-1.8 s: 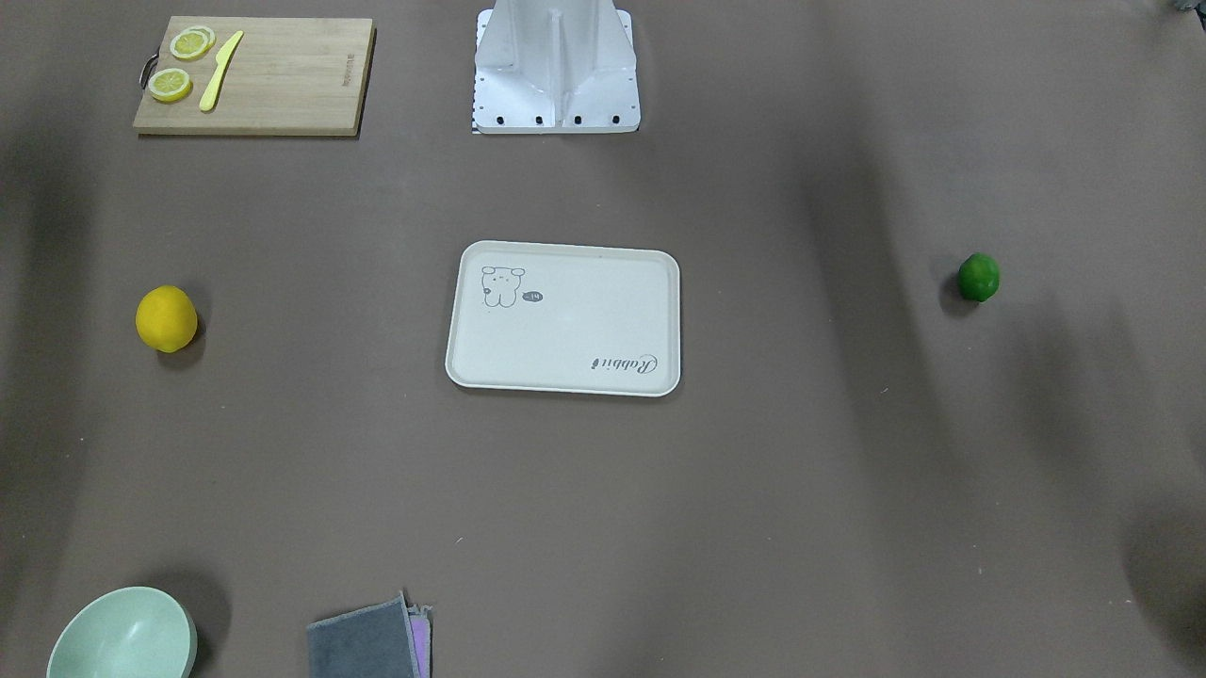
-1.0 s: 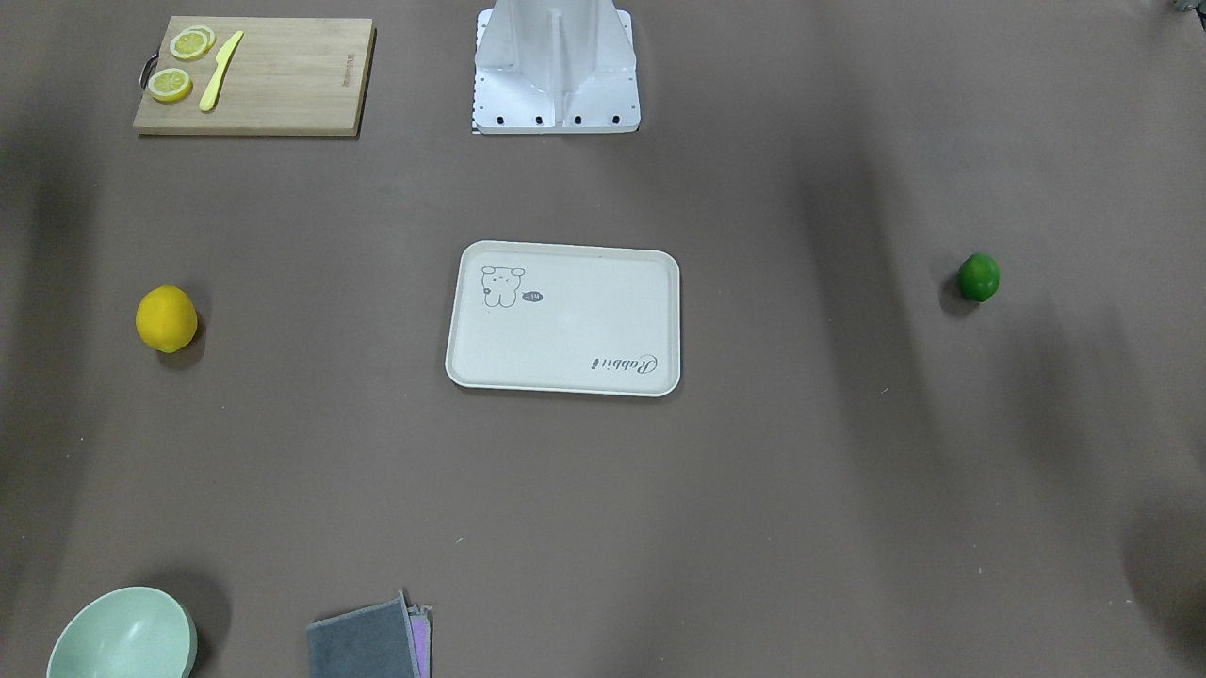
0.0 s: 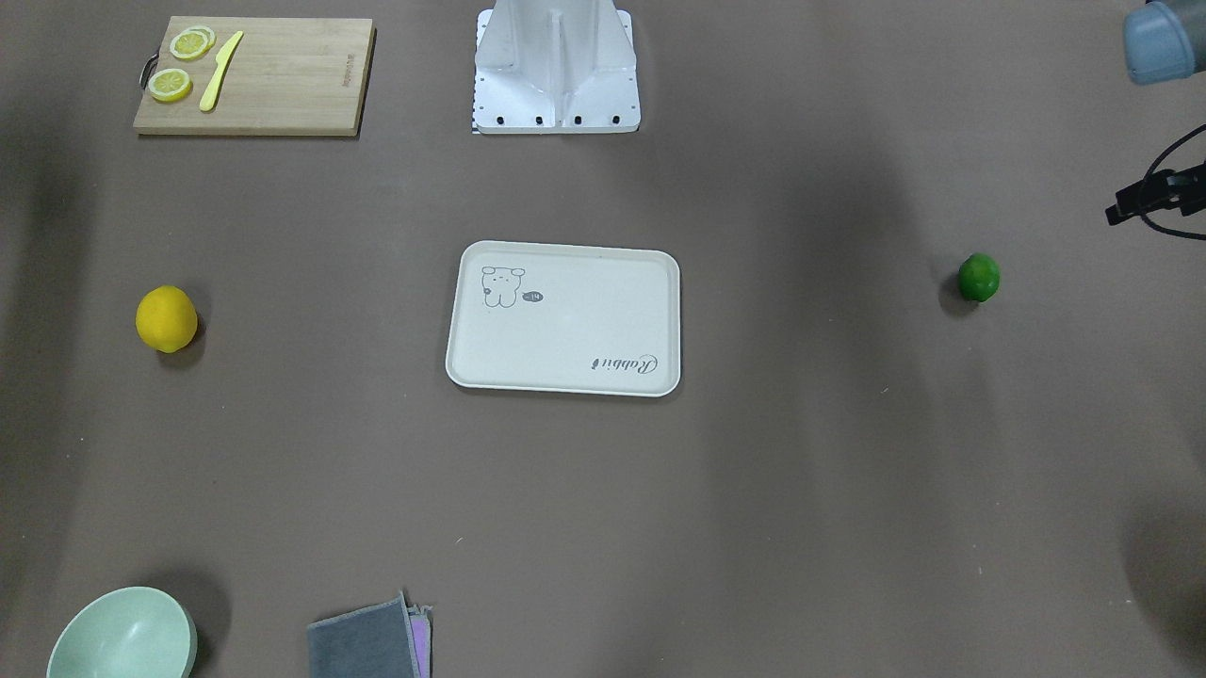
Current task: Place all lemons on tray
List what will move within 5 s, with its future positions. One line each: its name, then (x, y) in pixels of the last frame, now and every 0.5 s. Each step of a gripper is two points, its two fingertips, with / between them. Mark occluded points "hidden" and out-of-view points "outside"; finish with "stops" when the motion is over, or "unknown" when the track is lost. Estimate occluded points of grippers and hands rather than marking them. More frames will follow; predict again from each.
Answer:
yellow lemon: (166, 318) (166, 318) (166, 318) (166, 318) (166, 318) (166, 318) (166, 318) (166, 319) (164, 321) (162, 324) (299, 318)
green lemon: (978, 277) (978, 277) (978, 277) (978, 277) (978, 277) (977, 277) (971, 275) (941, 271) (855, 270) (769, 269) (720, 278)
robot's left gripper: (1179, 209)/(1111, 217) (1067, 251)/(1005, 258) (1043, 266)/(983, 271) (1038, 273)/(981, 277) (1018, 267)/(964, 272) (1003, 267)/(957, 271) (988, 265)/(958, 268) (965, 261)/(935, 266) (898, 269)/(864, 276) (787, 251)/(749, 260) (702, 257)/(668, 269)
robot's right gripper: outside outside outside outside (29, 279)/outside (159, 290)/(89, 288) (186, 295)/(116, 293) (193, 305)/(124, 303) (198, 308)/(133, 310) (192, 311)/(146, 314) (316, 314)/(269, 317)

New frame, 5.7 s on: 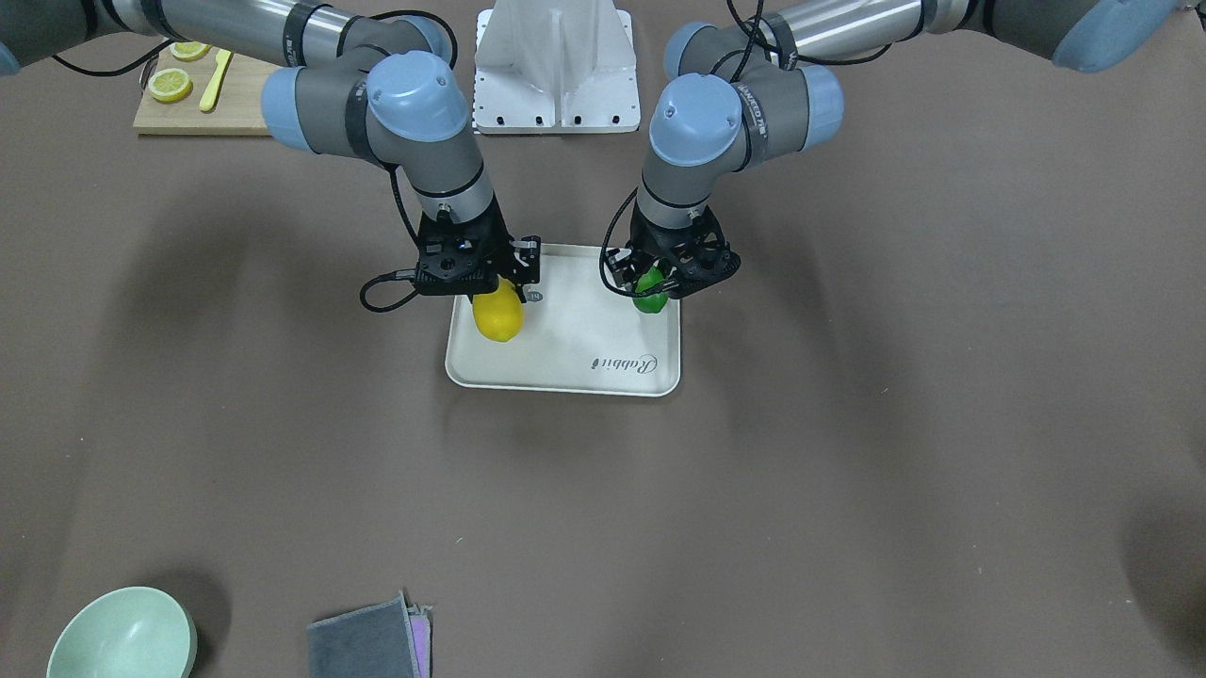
robot's left gripper: (663, 276)/(633, 288) (696, 272)/(639, 292) (831, 275)/(772, 292) (1060, 260)/(997, 265) (1173, 214)/(1110, 216) outside/(1202, 174) outside outside stops
robot's right gripper: (522, 302)/(479, 304) (536, 298)/(494, 300) (489, 332)/(420, 330) (237, 381)/(156, 377) outside outside outside outside outside outside outside

